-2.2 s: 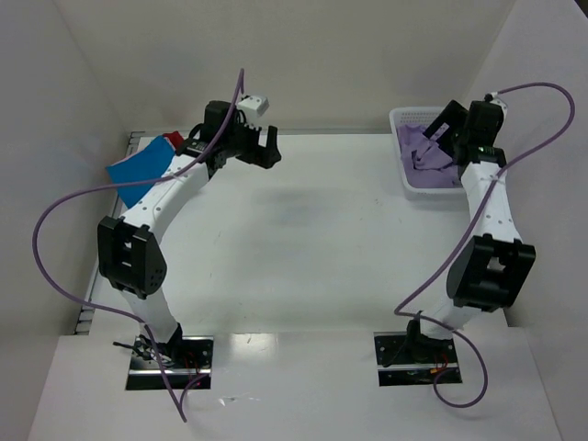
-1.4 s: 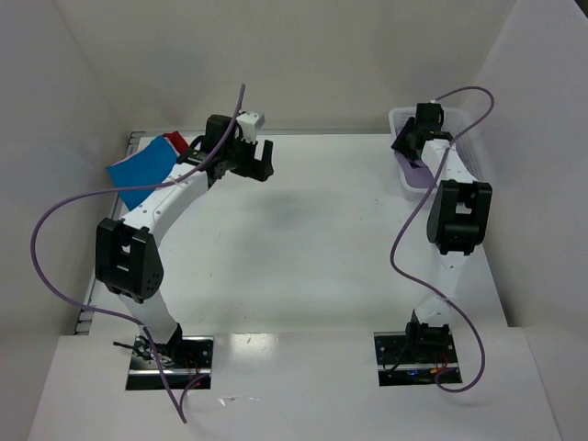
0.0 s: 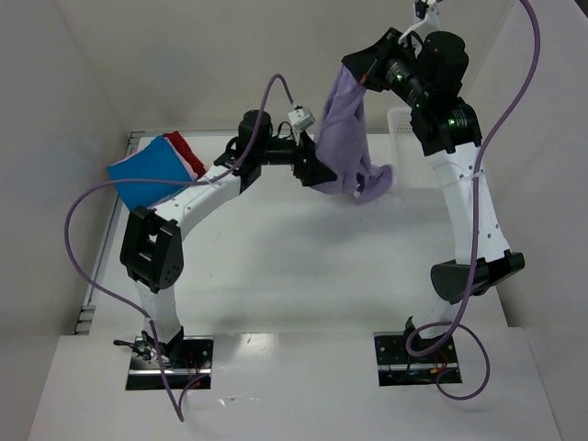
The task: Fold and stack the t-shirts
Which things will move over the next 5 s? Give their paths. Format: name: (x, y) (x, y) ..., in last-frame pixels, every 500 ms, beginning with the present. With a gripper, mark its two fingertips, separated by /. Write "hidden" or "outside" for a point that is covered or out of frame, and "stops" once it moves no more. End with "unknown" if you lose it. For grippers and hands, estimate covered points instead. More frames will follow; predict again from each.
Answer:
purple t-shirt: (348, 145) (313, 159) (284, 128) (281, 136) (279, 148) (280, 166) (282, 193) (281, 209) (272, 207) (254, 216) (254, 217)
robot's left gripper: (328, 158)/(337, 177) (312, 154)/(312, 154) (235, 74)/(235, 74) (222, 98)/(222, 98) (224, 110)/(224, 110) (218, 109)/(218, 109) (213, 147)/(213, 147) (221, 199)/(221, 199) (214, 190)/(214, 190) (197, 190)/(197, 190) (186, 191)/(186, 191)
robot's right gripper: (346, 58)/(346, 58) (345, 75)/(345, 75) (335, 65)/(335, 65) (343, 76)/(343, 76) (335, 116)/(335, 116) (341, 100)/(341, 100) (344, 116)/(344, 116) (331, 172)/(331, 172) (322, 157)/(322, 157) (301, 164)/(305, 165) (321, 151)/(338, 155)

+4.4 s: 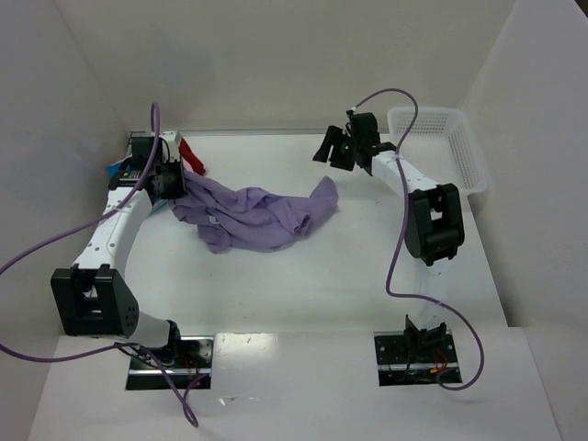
robot's left gripper: (186, 191)/(186, 191) (188, 192)/(188, 192) (190, 194)/(190, 194) (192, 200)/(192, 200) stops
robot's right gripper: (314, 158)/(330, 164) (305, 168)/(320, 170) (296, 219)/(310, 218) (290, 228)/(304, 224) (287, 227)/(303, 222) (289, 229)/(304, 224) (286, 224)/(302, 218) (280, 224)/(296, 217) (282, 227)/(299, 219) (281, 230)/(295, 223) (288, 228)/(296, 224)

